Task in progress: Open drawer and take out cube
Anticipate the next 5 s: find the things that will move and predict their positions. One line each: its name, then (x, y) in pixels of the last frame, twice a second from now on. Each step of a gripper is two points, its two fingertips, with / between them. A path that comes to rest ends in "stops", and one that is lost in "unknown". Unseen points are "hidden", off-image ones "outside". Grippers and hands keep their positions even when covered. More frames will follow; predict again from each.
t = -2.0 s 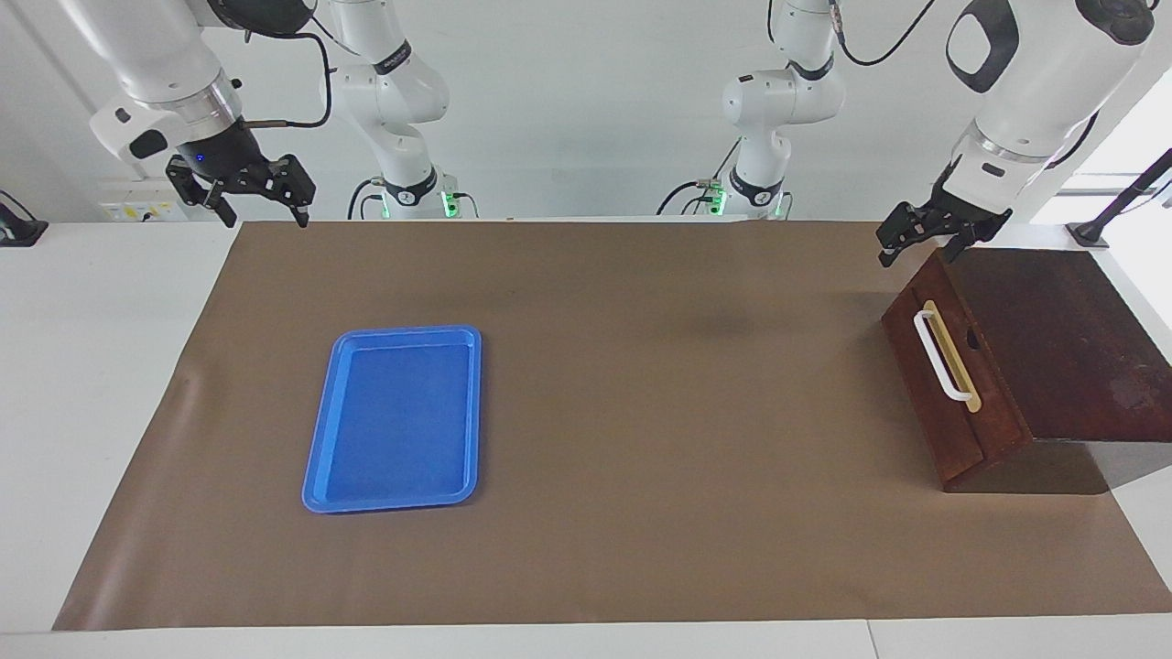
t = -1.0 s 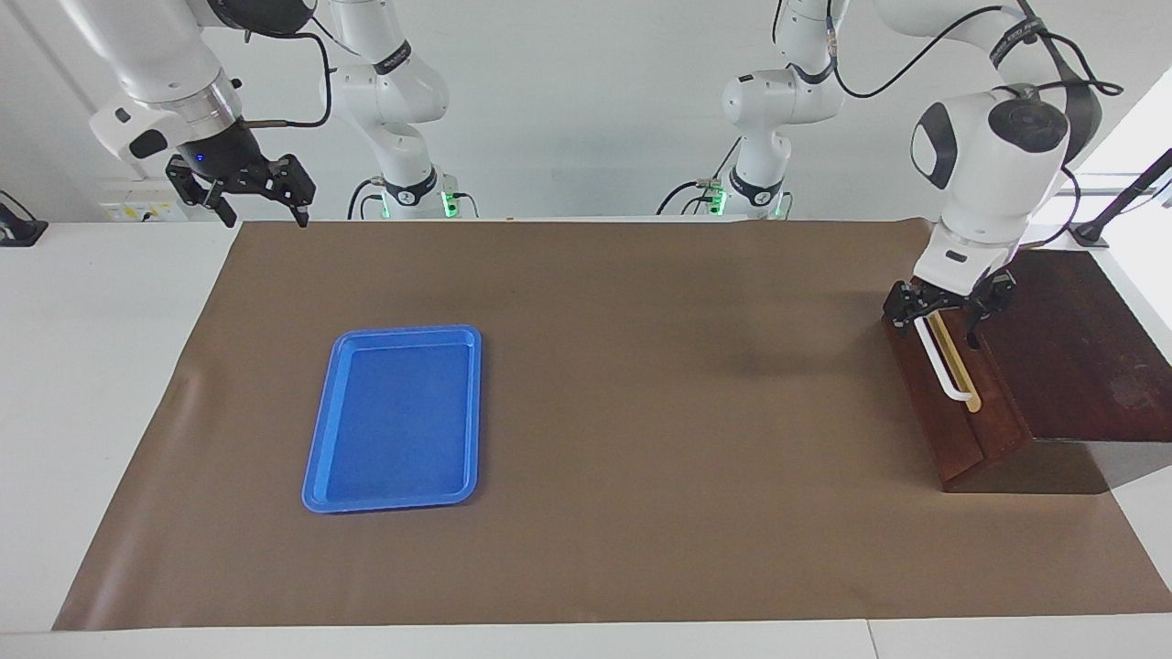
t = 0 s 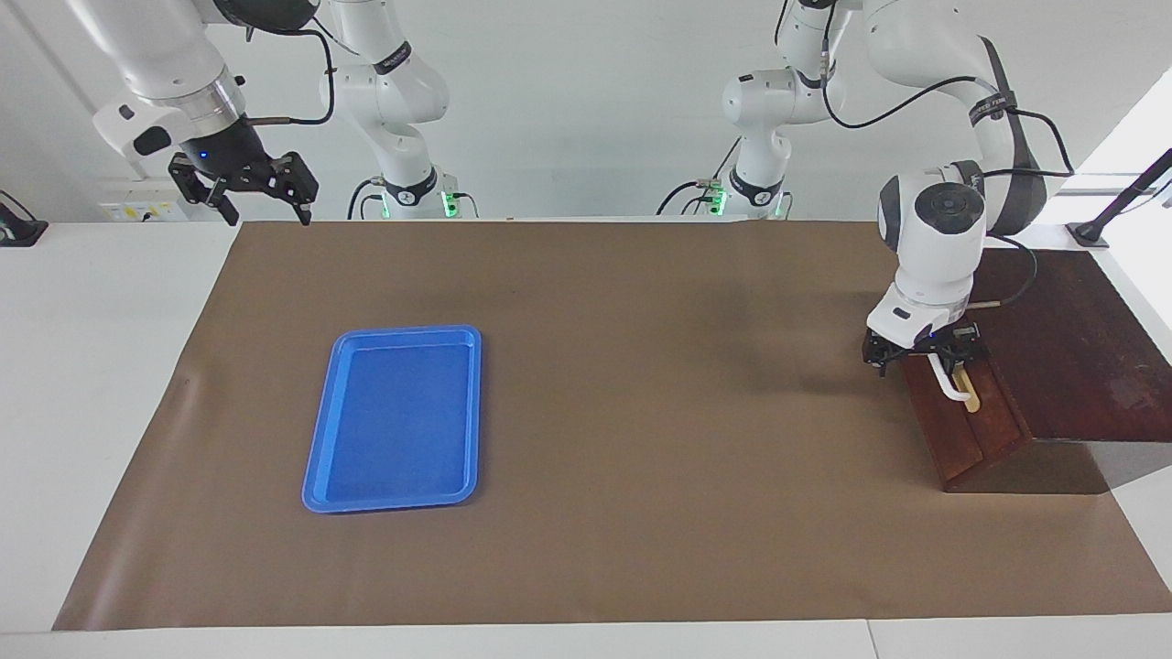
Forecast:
yellow cube: hidden (958, 353) (922, 353) (914, 353) (914, 353) (914, 353) (914, 353) (914, 353) (906, 352) (859, 344) (723, 335)
wooden drawer with white handle: (1013, 361) (966, 361) (932, 361) stops
robot's left gripper: (885, 373)/(946, 371) (825, 383)/(882, 375) (800, 383)/(855, 375) (795, 382)/(850, 374) (857, 377)/(907, 352) (969, 382)/(966, 334) (961, 378)/(935, 332) (941, 373)/(915, 330) (935, 367)/(919, 341) (878, 364)/(860, 335) (732, 357)/(717, 331)
robot's right gripper: (236, 221)/(304, 221) (245, 223)/(314, 219) (245, 238)/(311, 212) (295, 251)/(337, 207) (335, 256)/(355, 208) (386, 264)/(387, 217) (412, 279)/(411, 233) (467, 298)/(462, 254) (488, 302)/(483, 258) stops

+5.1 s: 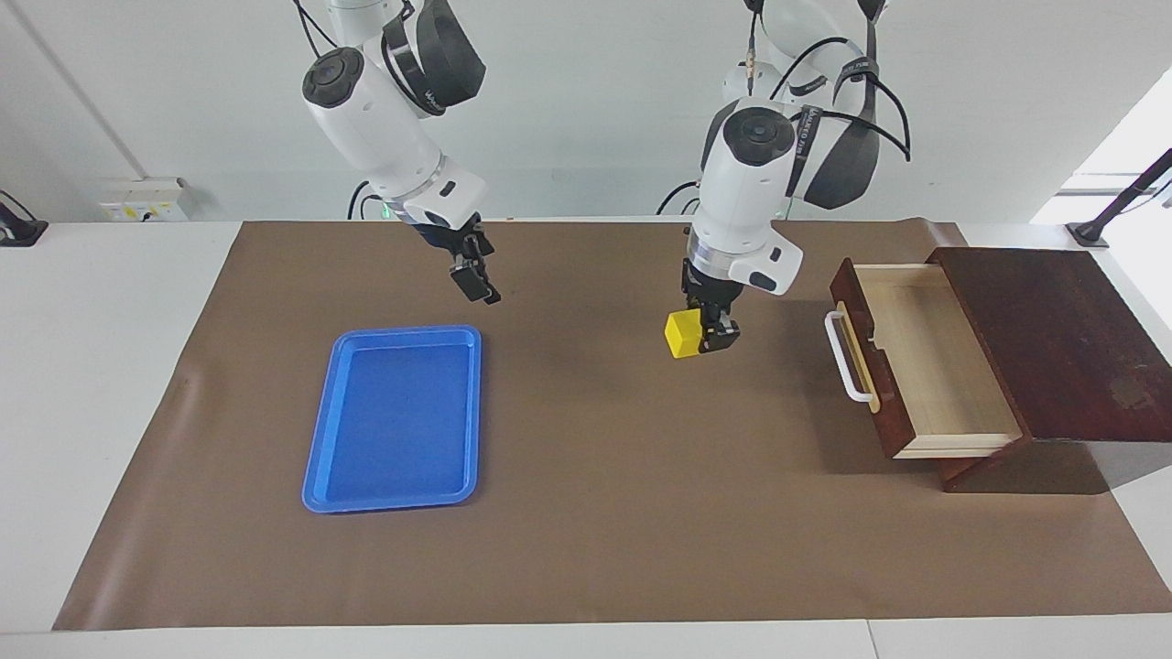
yellow cube: (687, 333) (663, 321) (648, 308) stops
robot's left gripper: (706, 349)/(693, 323) (682, 338)/(670, 313) (667, 322)/(657, 297) stops
robot's right gripper: (495, 300)/(489, 256) (521, 290)/(514, 246) (562, 293)/(551, 251) (595, 295)/(581, 253) (618, 296)/(606, 254) (628, 302)/(617, 258) (645, 318)/(633, 273) (645, 322)/(633, 277) (644, 324)/(632, 279) (647, 316)/(640, 290) (648, 315)/(642, 289)

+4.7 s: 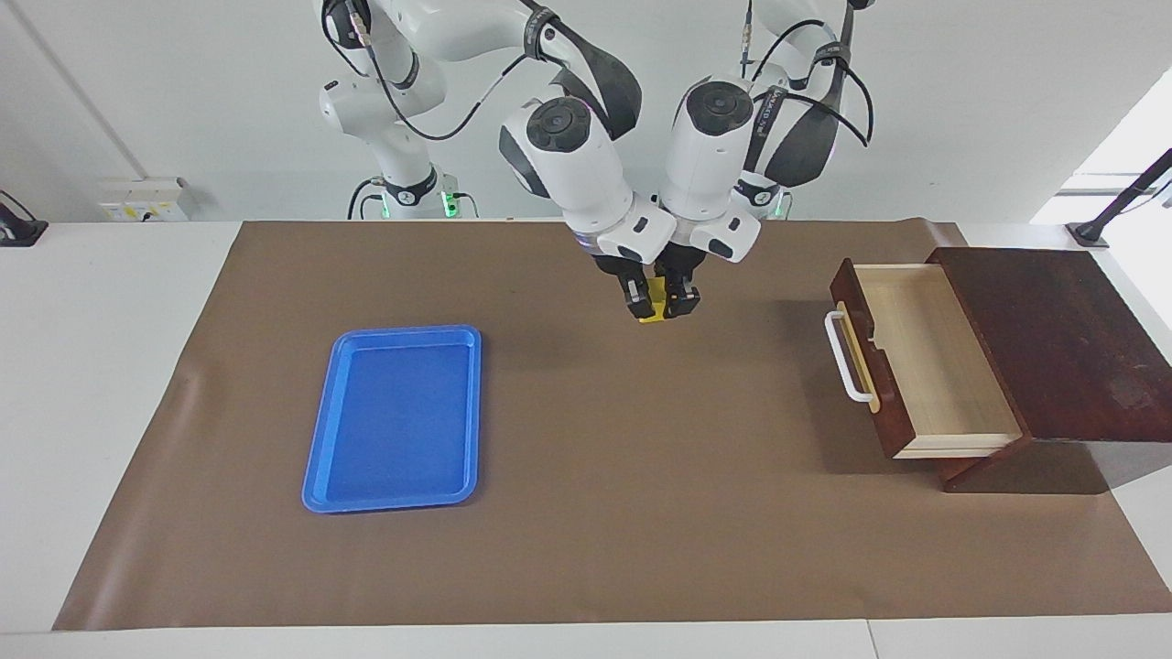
yellow cube: (652, 300) (654, 300) (665, 297) (632, 302) (543, 326) (453, 351) (386, 371) (379, 368) (406, 367) (432, 369) (433, 373)
wooden drawer with white handle: (925, 361) (925, 361) (925, 361) (925, 361) (927, 358) (947, 356) (996, 356) (1013, 358) stops
robot's left gripper: (670, 316)/(661, 291) (671, 316)/(661, 291) (698, 319)/(677, 276) (789, 319)/(764, 274) (833, 339)/(816, 295) (878, 350)/(867, 308) (955, 344)/(936, 304) (965, 334)/(952, 292) (917, 315)/(937, 278) (889, 282)/(933, 260) (874, 270)/(925, 256)
robot's right gripper: (648, 315)/(642, 289) (649, 315)/(642, 289) (654, 311)/(648, 285) (629, 316)/(624, 288) (539, 339)/(541, 309) (435, 369)/(441, 339) (364, 389)/(370, 362) (364, 381)/(372, 357) (400, 380)/(406, 356) (422, 381)/(428, 358) (420, 386)/(426, 363)

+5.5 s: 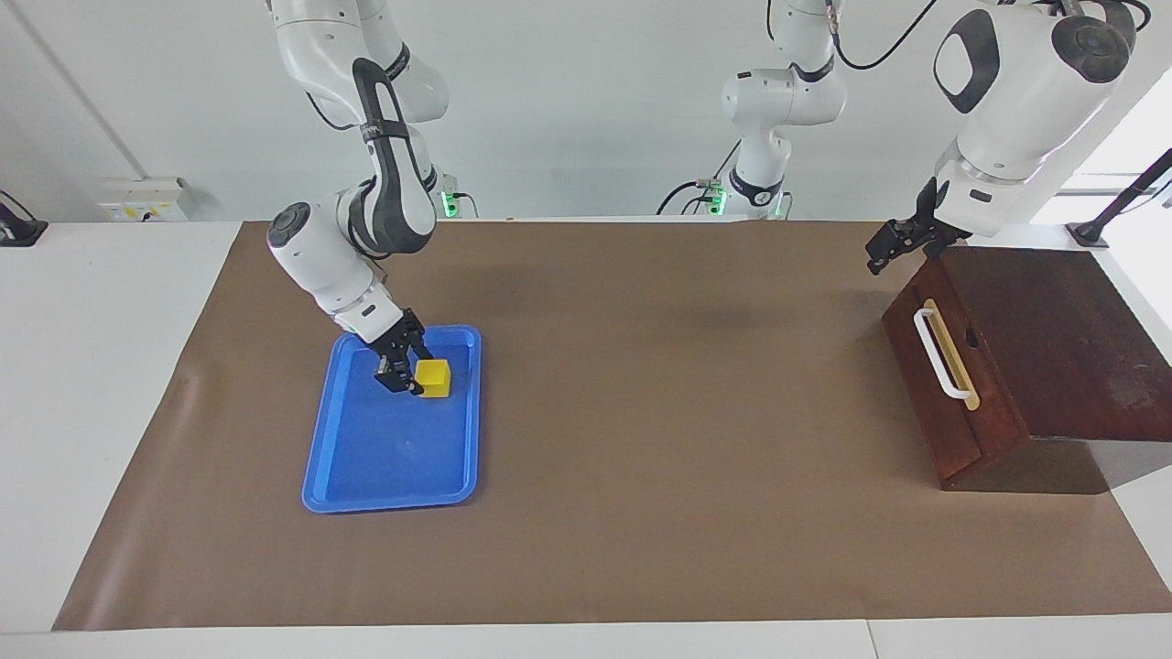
robot's right gripper: (420, 392)/(428, 363) (417, 396)/(428, 356) (419, 395)/(433, 353) (410, 386)/(429, 342) (371, 342)/(410, 299) (310, 271)/(369, 242) (271, 224)/(339, 215) stops

